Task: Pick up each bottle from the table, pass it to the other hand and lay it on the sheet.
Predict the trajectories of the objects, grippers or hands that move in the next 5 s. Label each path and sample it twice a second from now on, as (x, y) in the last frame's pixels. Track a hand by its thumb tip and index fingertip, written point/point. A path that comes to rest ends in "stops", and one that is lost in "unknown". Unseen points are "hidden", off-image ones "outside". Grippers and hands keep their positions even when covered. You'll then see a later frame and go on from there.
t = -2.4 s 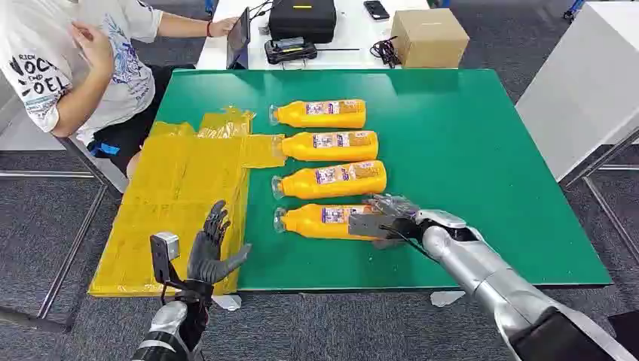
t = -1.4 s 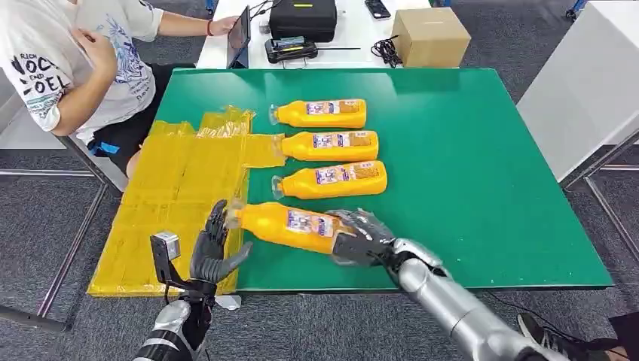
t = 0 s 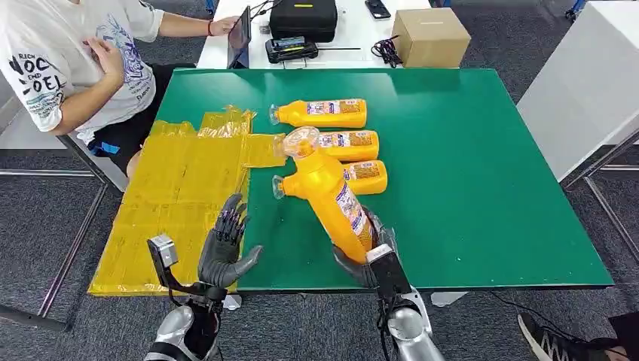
orange detergent bottle: (333, 198) (314, 205) (294, 211) (274, 228) (255, 245) (252, 246) (249, 246) (239, 241) (229, 236) (210, 221) (186, 199)
left robot hand: (260, 247)/(239, 195) (261, 251)/(242, 200) (262, 255)/(245, 204) (261, 257)/(241, 206) (261, 259)/(238, 207) (262, 259)/(245, 206) (262, 257)/(250, 206) (254, 250)/(244, 207) (246, 244)/(239, 209) (231, 229)/(211, 200) (211, 208)/(168, 185)
right robot hand: (334, 248)/(362, 207) (319, 254)/(345, 211) (304, 260)/(327, 214) (287, 277)/(307, 230) (270, 294)/(286, 246) (267, 298)/(283, 249) (266, 299)/(282, 247) (271, 286)/(287, 232) (275, 273)/(292, 217) (299, 260)/(309, 198) (335, 245)/(333, 177)

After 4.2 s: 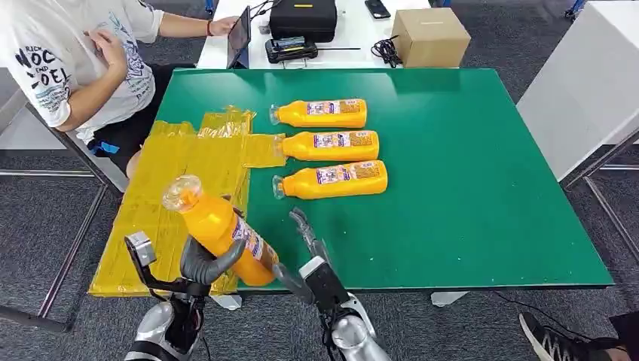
orange detergent bottle: (225, 234) (200, 212) (180, 195) (175, 197) (170, 198) (175, 209) stops
orange detergent bottle: (332, 180) (332, 180) (332, 180) (332, 180) (332, 180) (332, 180) (332, 180) (332, 180) (332, 180) (339, 205) (346, 230)
left robot hand: (243, 241)/(237, 209) (223, 220)/(194, 194) (205, 204)/(163, 181) (198, 208)/(177, 177) (192, 211)/(192, 174) (198, 224)/(200, 186) (203, 228)/(204, 184) (211, 227)/(200, 176) (215, 204)/(207, 174) (179, 187)/(150, 148) (144, 170)/(93, 122)
right robot hand: (277, 268)/(295, 210) (313, 254)/(318, 189) (342, 241)/(336, 172) (338, 236)/(329, 168) (333, 231)/(323, 164) (330, 232)/(318, 167) (329, 235)/(316, 172) (329, 237)/(318, 175) (327, 239)/(318, 177) (323, 241)/(314, 180) (319, 242)/(310, 183)
human hand on the left: (108, 32)/(91, 30) (106, 30)/(89, 28) (105, 28)/(88, 26) (105, 28)/(88, 26) (106, 29)/(89, 27) (113, 38)/(96, 35) (120, 46)/(104, 42) (134, 39)/(148, 39) (290, 160)/(305, 175) (269, 133)/(285, 145) (248, 107)/(266, 116)

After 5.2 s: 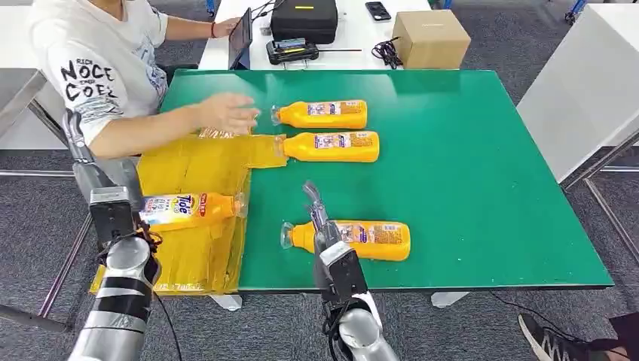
left robot hand: (130, 163)/(70, 112) (162, 188)/(108, 143) (195, 214)/(146, 174) (211, 223)/(163, 185) (217, 220)/(166, 182) (219, 219)/(169, 182) (221, 218)/(173, 182) (223, 217)/(176, 182) (224, 217)/(178, 183) stops
right robot hand: (318, 242)/(309, 184) (329, 245)/(329, 188) (340, 248)/(349, 191) (345, 249)/(352, 193) (345, 249)/(343, 193) (353, 250)/(345, 196) (362, 251)/(350, 200) (371, 252)/(355, 204) (374, 251)/(359, 204) (375, 249)/(362, 203) (377, 247)/(366, 203)
human hand on the left: (240, 97)/(259, 104) (199, 78)/(212, 86) (159, 59)/(165, 69) (145, 54)/(148, 63) (148, 56)/(151, 66) (162, 53)/(166, 61) (178, 47)/(185, 54) (193, 42)/(203, 47) (189, 31)/(201, 36) (179, 19)/(193, 24) (170, 7)/(185, 12)
human hand on the right: (234, 27)/(242, 19) (233, 27)/(241, 19) (233, 27)/(241, 19) (232, 21)/(239, 14) (231, 11)/(237, 7) (223, 16)/(230, 12) (214, 25)/(221, 21) (205, 33)/(212, 30) (191, 26)/(202, 25) (177, 15)/(191, 17) (163, 4)/(180, 9)

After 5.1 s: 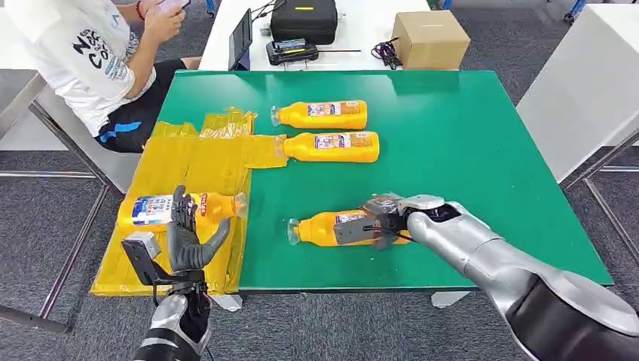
orange detergent bottle: (179, 210) (179, 210) (179, 210) (179, 180) (180, 150) stops
orange detergent bottle: (353, 227) (370, 211) (386, 194) (368, 198) (314, 212) (268, 212) (260, 219) (254, 225) (248, 230) (245, 235) (245, 234)
orange detergent bottle: (329, 147) (329, 147) (329, 147) (329, 147) (331, 148) (343, 168) (360, 228) (361, 230) stops
orange detergent bottle: (321, 114) (321, 114) (321, 114) (321, 114) (321, 114) (321, 114) (322, 118) (330, 140) (339, 161) (343, 175) (343, 175)
left robot hand: (226, 220)/(182, 186) (227, 225)/(184, 189) (228, 230)/(187, 191) (247, 236)/(214, 188) (277, 246)/(249, 187) (283, 256)/(254, 200) (275, 255)/(249, 200) (270, 249)/(247, 194) (265, 244)/(244, 188) (261, 241)/(246, 189) (259, 240)/(250, 204)
right robot hand: (377, 246)/(366, 202) (376, 236)/(389, 199) (375, 226)/(411, 196) (354, 233)/(397, 204) (311, 252)/(343, 213) (277, 255)/(301, 211) (270, 262)/(295, 218) (264, 268)/(288, 223) (257, 274)/(281, 229) (253, 279)/(276, 233) (252, 279)/(275, 229)
human hand on the left: (168, 5)/(184, 10) (167, 34)/(179, 42) (166, 63)/(175, 73) (167, 104)/(169, 121) (205, 131)/(204, 150) (318, 162)/(313, 181) (322, 209)/(333, 225) (324, 191)/(330, 208) (326, 173)/(328, 191) (299, 131)/(302, 146) (180, 1)/(195, 4)
human hand on the right: (160, 2)/(178, 7) (162, 3)/(181, 12) (164, 4)/(184, 18) (174, 3)/(197, 16) (192, 2)/(216, 13) (210, 2)/(228, 15) (212, 1)/(230, 14) (212, 1)/(230, 14) (212, 1)/(230, 15) (205, 1)/(223, 13) (174, 1)/(192, 5)

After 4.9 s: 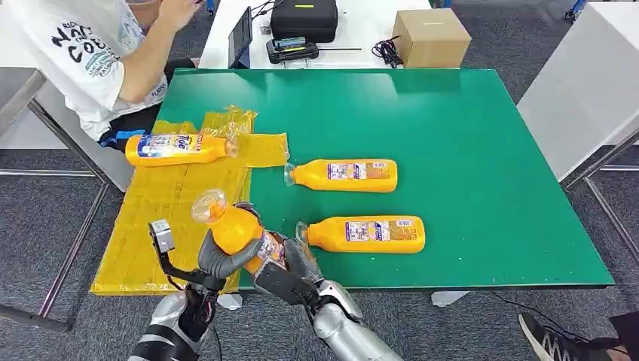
orange detergent bottle: (245, 235) (245, 230) (204, 205) (174, 185) (168, 183) (167, 198) (167, 213) (171, 218) (174, 221) (175, 221) (175, 216)
left robot hand: (259, 241)/(250, 205) (260, 236)/(251, 197) (225, 204)/(188, 180) (200, 181)/(144, 167) (195, 188)/(162, 165) (193, 216)/(203, 178) (193, 232)/(206, 195) (205, 241)/(214, 193) (215, 245)/(222, 193) (209, 236)/(223, 195) (176, 202)/(183, 168)
right robot hand: (252, 280)/(275, 233) (255, 274)/(275, 211) (295, 234)/(308, 179) (329, 210)/(336, 155) (349, 213)/(356, 142) (352, 219)/(366, 134) (349, 219)/(359, 134) (344, 216)/(350, 136) (339, 214)/(339, 138) (332, 213)/(329, 142) (310, 215)/(316, 149)
human hand on the left: (186, 1)/(201, 3) (158, 3)/(174, 7) (157, 3)/(172, 11) (159, 7)/(173, 17) (163, 10)/(176, 21) (164, 6)/(177, 23) (167, 4)/(186, 14) (162, 37)/(175, 45) (154, 110)/(153, 123) (148, 191)/(136, 211) (142, 193)/(133, 213)
human hand on the right: (178, 1)/(196, 5) (157, 1)/(178, 3) (160, 1)/(179, 7) (163, 1)/(182, 11) (166, 4)/(186, 16) (167, 6)/(188, 19) (168, 5)/(189, 18) (184, 3)/(206, 14) (206, 2)/(227, 13) (222, 4)/(241, 14) (222, 3)/(240, 13)

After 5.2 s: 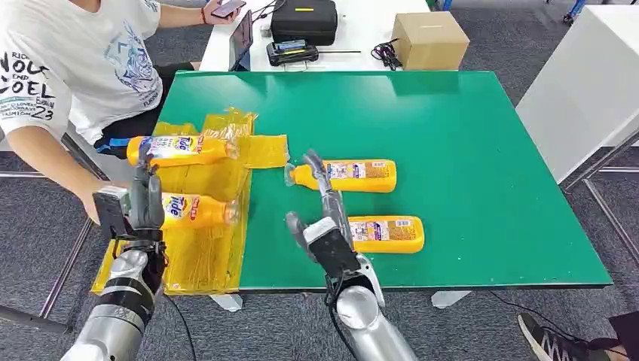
orange detergent bottle: (180, 150) (181, 146) (187, 141) (204, 120) stops
orange detergent bottle: (175, 210) (178, 181) (186, 167) (208, 141) stops
left robot hand: (156, 179)/(148, 143) (166, 189)/(125, 152) (189, 205)/(136, 165) (198, 214)/(151, 173) (203, 218)/(158, 177) (204, 219)/(160, 178) (206, 221)/(163, 180) (209, 223)/(166, 182) (211, 224)/(168, 183) stops
right robot hand: (291, 215)/(309, 153) (308, 230)/(324, 163) (334, 239)/(343, 172) (351, 245)/(358, 186) (356, 252)/(353, 194) (356, 253)/(352, 194) (367, 255)/(361, 196) (377, 256)/(369, 198) (383, 257)/(374, 200) (386, 260)/(376, 203) (388, 263)/(376, 207)
human hand on the left: (135, 187)/(128, 207) (137, 156)/(142, 178) (157, 127)/(173, 149) (177, 107)/(198, 124) (176, 59)/(184, 68) (151, 3)/(163, 15) (152, 12)/(164, 22) (152, 20)/(164, 29) (152, 26)/(164, 34) (151, 29)/(162, 37) (150, 33)/(161, 37)
human hand on the right: (220, 2)/(239, 12) (220, 1)/(238, 11) (219, 1)/(238, 11) (219, 1)/(237, 11) (190, 1)/(211, 10) (160, 2)/(180, 9) (161, 2)/(182, 11) (162, 3)/(184, 13) (166, 4)/(188, 15) (170, 6)/(193, 17) (173, 8)/(195, 21)

